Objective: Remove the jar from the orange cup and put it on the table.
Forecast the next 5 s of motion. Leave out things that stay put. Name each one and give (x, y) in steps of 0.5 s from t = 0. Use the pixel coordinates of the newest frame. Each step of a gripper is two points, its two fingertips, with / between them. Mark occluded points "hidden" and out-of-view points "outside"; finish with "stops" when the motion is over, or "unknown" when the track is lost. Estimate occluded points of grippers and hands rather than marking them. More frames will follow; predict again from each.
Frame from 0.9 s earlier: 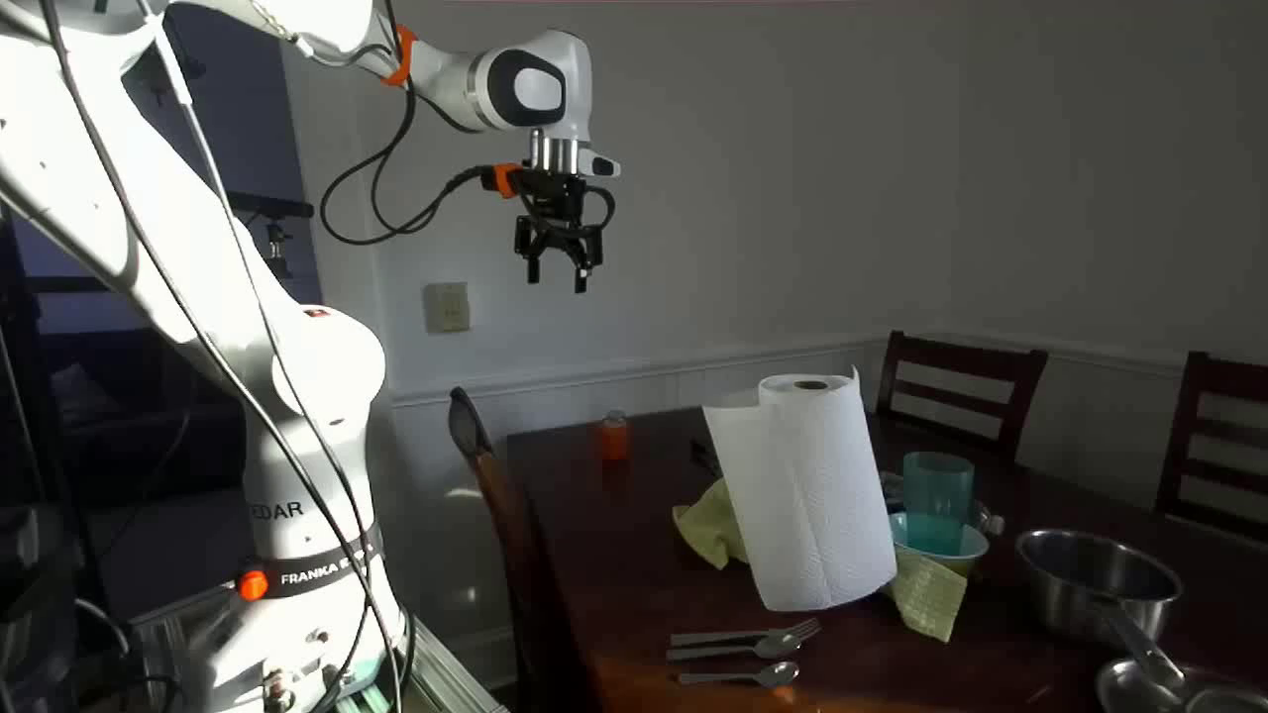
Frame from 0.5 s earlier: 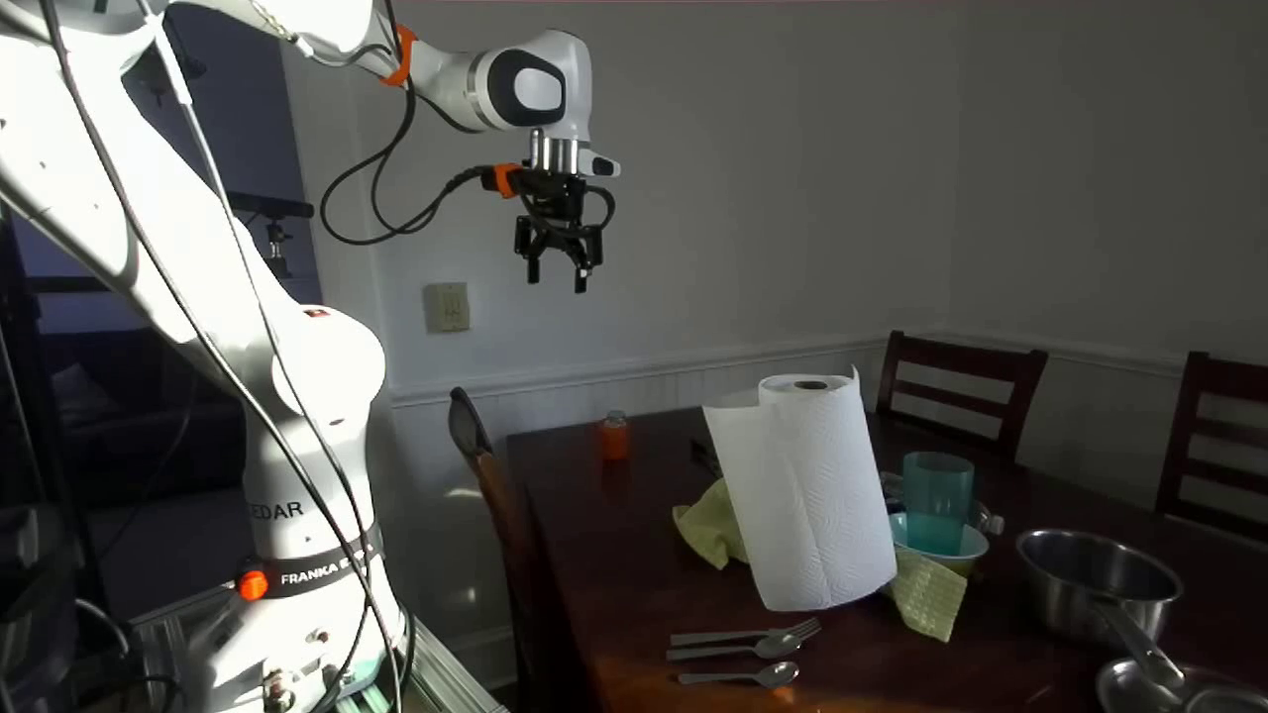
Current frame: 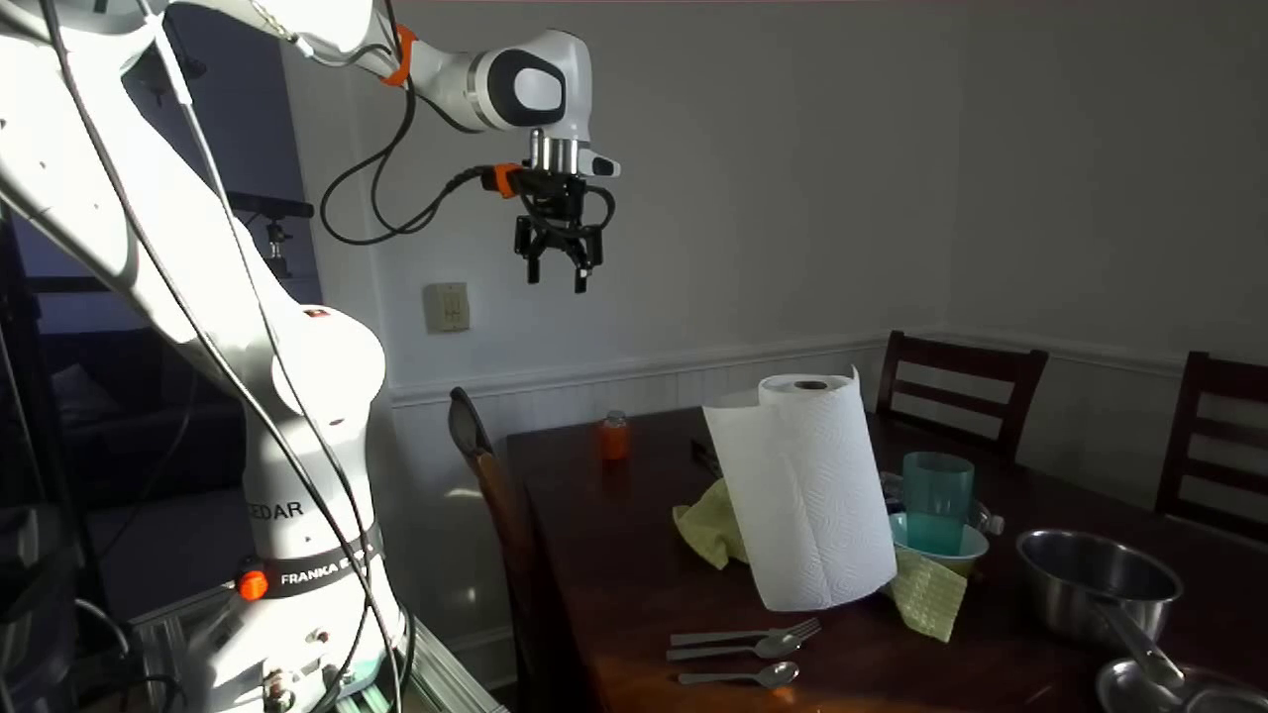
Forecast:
gripper: (581, 292)/(539, 284) (568, 315)/(526, 306) (563, 379)/(524, 372) (564, 376)/(525, 369) (569, 374)/(531, 368) (599, 374)/(564, 369) (620, 391)/(588, 383) (630, 404)/(600, 395) (630, 412)/(602, 402) (625, 420)/(607, 412) (623, 422)/(610, 416)

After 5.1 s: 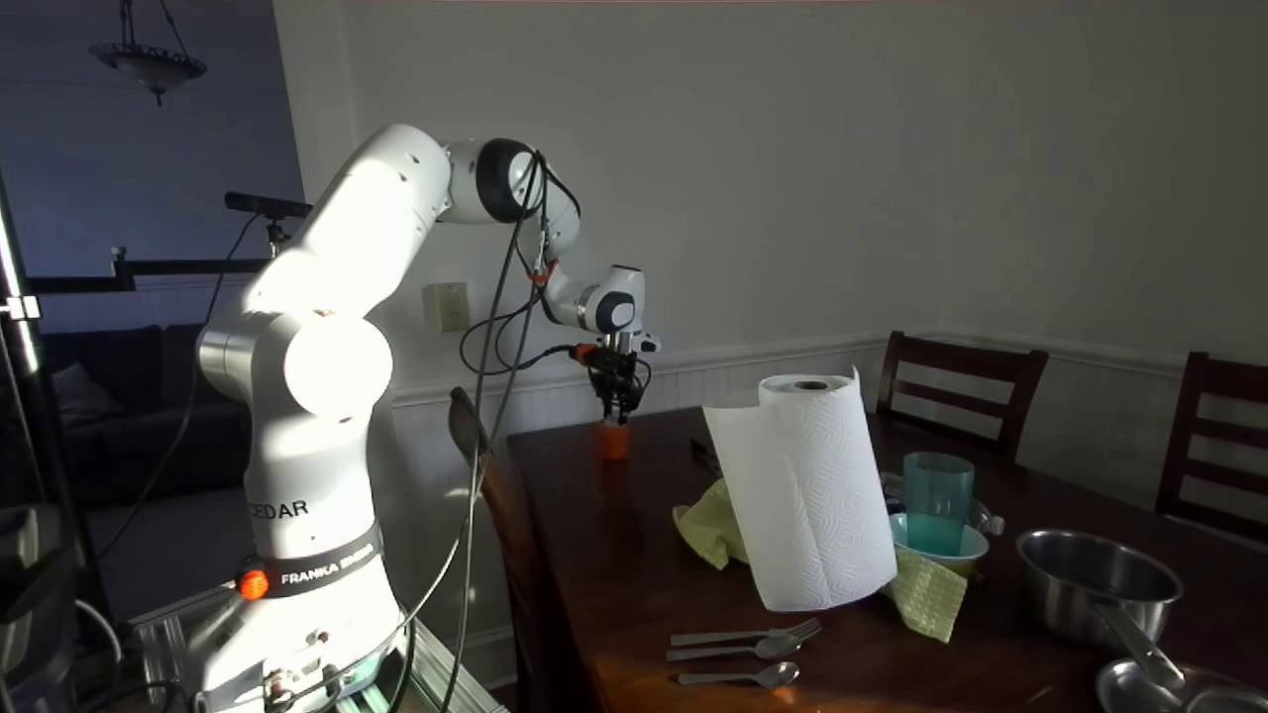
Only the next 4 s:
small glass jar: (614, 434) (614, 424) (619, 391) (643, 387) (651, 421) (652, 438) (652, 446) stops
gripper: (623, 422)/(610, 416) (623, 413)/(610, 407) (623, 378)/(610, 373) (650, 366)/(638, 362) (657, 410)/(646, 404) (655, 429)/(644, 423) (656, 434)/(644, 429) (664, 432)/(645, 424) (659, 388)/(630, 384)

